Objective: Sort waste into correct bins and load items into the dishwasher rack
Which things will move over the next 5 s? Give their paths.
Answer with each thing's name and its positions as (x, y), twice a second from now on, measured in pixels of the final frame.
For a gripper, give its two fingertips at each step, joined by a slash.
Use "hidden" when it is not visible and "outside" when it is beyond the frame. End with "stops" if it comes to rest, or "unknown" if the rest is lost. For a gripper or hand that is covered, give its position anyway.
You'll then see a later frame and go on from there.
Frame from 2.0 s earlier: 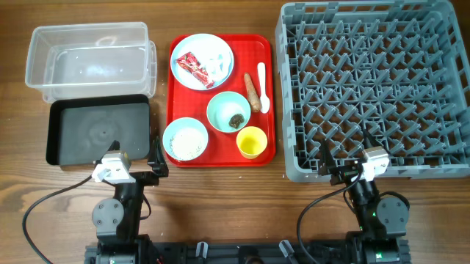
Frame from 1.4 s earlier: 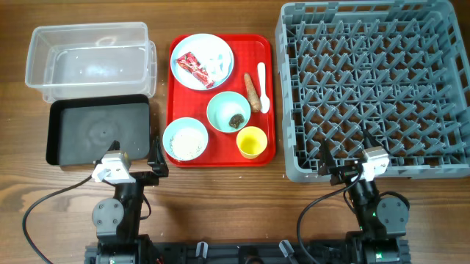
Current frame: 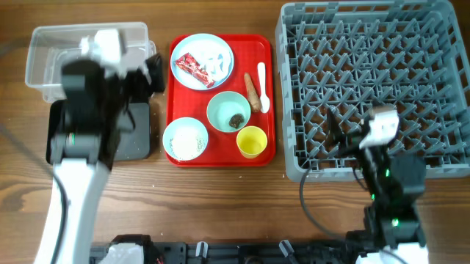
red wrapper: (195, 70) (195, 70) (196, 71) (186, 66) (154, 53) (99, 70) (90, 78) (87, 81) (88, 82) (90, 83) (81, 76)
crumpled white tissue: (214, 63) (214, 63) (214, 65) (201, 60) (166, 43) hidden (129, 72) stops
small white tissue: (220, 65) (220, 65) (220, 65) (220, 65) (220, 65) (220, 65) (220, 65) (201, 56) (170, 43) (139, 29) (106, 73)
robot's left gripper: (119, 57)/(161, 55) (207, 36)/(239, 40) (193, 65)/(222, 53) (206, 63)/(207, 63) (188, 37)/(188, 37) (95, 50)/(106, 39) (137, 19)/(171, 9) (200, 45)/(223, 38) (214, 52)/(215, 52) (118, 12)/(118, 12) (93, 55)/(120, 35)
robot's right gripper: (329, 108)/(372, 99) (318, 68)/(355, 66) (315, 72)/(351, 73) stops

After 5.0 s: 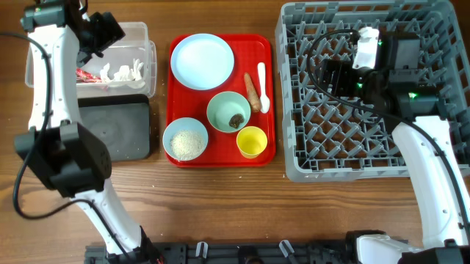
light blue bowl: (185, 139) (185, 139) (185, 133) (186, 128) (113, 117) (95, 98) (94, 94) (112, 103) (185, 121) (192, 137) (193, 136)
white rice: (187, 143) (187, 143) (187, 138) (188, 133) (110, 123) (100, 132) stops
robot's left gripper: (93, 55)/(120, 35) (185, 108)/(215, 103) (205, 138)/(217, 138) (207, 125)/(207, 125) (122, 104)/(122, 104) (85, 92)/(85, 92) (78, 86)/(78, 86) (103, 90)/(103, 90) (198, 110)/(198, 110) (207, 134)/(221, 134) (227, 116)/(242, 121)

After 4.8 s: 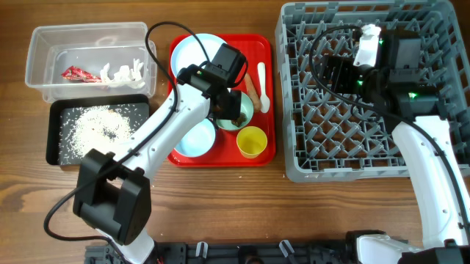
yellow cup: (252, 142) (252, 142) (251, 141) (253, 139) (240, 89) (235, 61) (240, 70) (245, 63) (242, 62) (246, 64) (247, 57)
robot's left gripper: (215, 111)/(233, 112) (228, 129)/(244, 135) (239, 132)/(247, 135) (238, 132)/(241, 132) (221, 94)/(221, 94) (212, 64)/(212, 64) (225, 70)/(225, 70) stops
robot's right gripper: (315, 65)/(350, 68) (314, 65)/(350, 68) (314, 67)/(350, 71) (314, 68)/(350, 71) (299, 54)/(329, 53) (271, 68)/(272, 43) (250, 83)/(245, 58) (245, 82)/(241, 61) (250, 74)/(247, 55) (254, 71)/(250, 53) (264, 63)/(262, 49)

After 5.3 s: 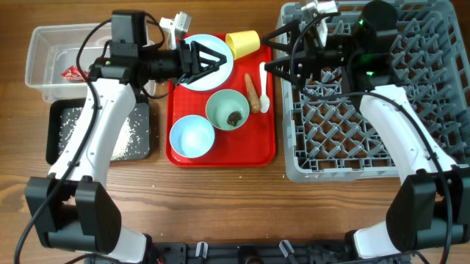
yellow cup: (242, 44) (249, 56) (252, 55) (252, 54) (238, 58) (224, 63) (228, 54) (243, 59) (249, 68) (247, 66) (255, 54)
robot's left gripper: (219, 65)/(225, 60) (220, 40)/(243, 37) (229, 49)/(250, 45) (256, 51)/(260, 50) (241, 49)/(241, 49) (210, 58)/(210, 58) (212, 49)/(212, 49) (240, 63)/(240, 63) (239, 62)/(239, 62) (236, 61)/(236, 61) (233, 66)/(236, 57)
robot's right gripper: (266, 66)/(263, 41) (303, 43)/(315, 45) (297, 64)/(329, 61) (298, 67)/(329, 64) (293, 54)/(322, 48) (253, 66)/(262, 43) (253, 60)/(260, 36) (259, 59)/(261, 32) (262, 71)/(255, 46) (248, 75)/(242, 57) (252, 69)/(246, 51)

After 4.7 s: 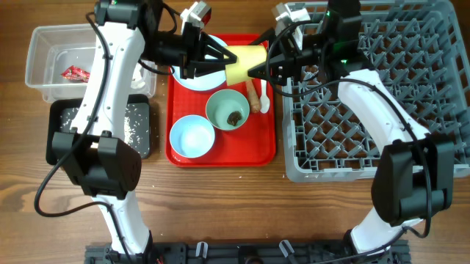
yellow cup: (246, 64) (262, 45) (289, 59) (342, 128) (339, 145) stops
green bowl: (228, 110) (228, 110) (228, 110) (228, 110) (228, 110) (228, 110) (227, 109) (226, 107) (225, 93) (152, 92) (119, 106)
brown food lump: (234, 118) (234, 118) (234, 118) (234, 118) (234, 118) (234, 118) (233, 118) (232, 116) (226, 100) (152, 99) hidden
robot's left gripper: (234, 62)/(235, 59) (226, 63)/(229, 54) (195, 72)/(208, 69) (187, 71)/(202, 69) (186, 70)/(203, 69) (203, 68)/(221, 69) (240, 100)/(252, 105) (243, 110)/(249, 112) (246, 105)/(246, 105) (172, 76)/(172, 76) (127, 93)/(128, 93)
robot's right gripper: (249, 72)/(242, 54) (266, 57)/(263, 42) (291, 57)/(310, 60) (335, 119)/(362, 125) (323, 135)/(361, 143) (327, 56)/(367, 66) (327, 54)/(367, 65) (327, 54)/(367, 65) (327, 52)/(366, 62) (314, 43)/(352, 52) (216, 86)/(250, 78)

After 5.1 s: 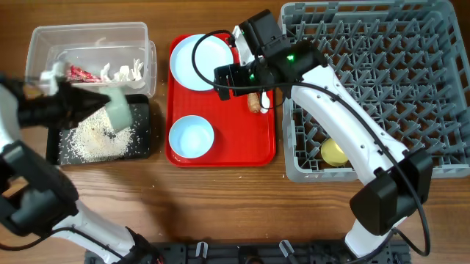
light blue bowl: (192, 136) (192, 136) (192, 135) (216, 108) (314, 35) (361, 55) (390, 67) stops
green bowl: (117, 109) (112, 101) (107, 73) (129, 88) (197, 105) (201, 111) (204, 114) (204, 114) (205, 116) (294, 51) (351, 9)
robot's left gripper: (113, 98)/(113, 98) (105, 101)/(105, 101) (97, 69)/(97, 69) (124, 77)/(124, 77) (219, 110)/(220, 110) (193, 91)/(228, 89) (167, 50)/(205, 47) (90, 49)/(124, 27) (64, 55)/(96, 29) stops
robot's right gripper: (215, 87)/(249, 78) (209, 88)/(242, 81) (205, 119)/(219, 117) (223, 114)/(223, 114) (341, 39)/(342, 40) (369, 29)/(372, 29) (386, 28)/(406, 34) (231, 93)/(250, 91) (223, 115)/(223, 115) outside (364, 8)/(364, 8)

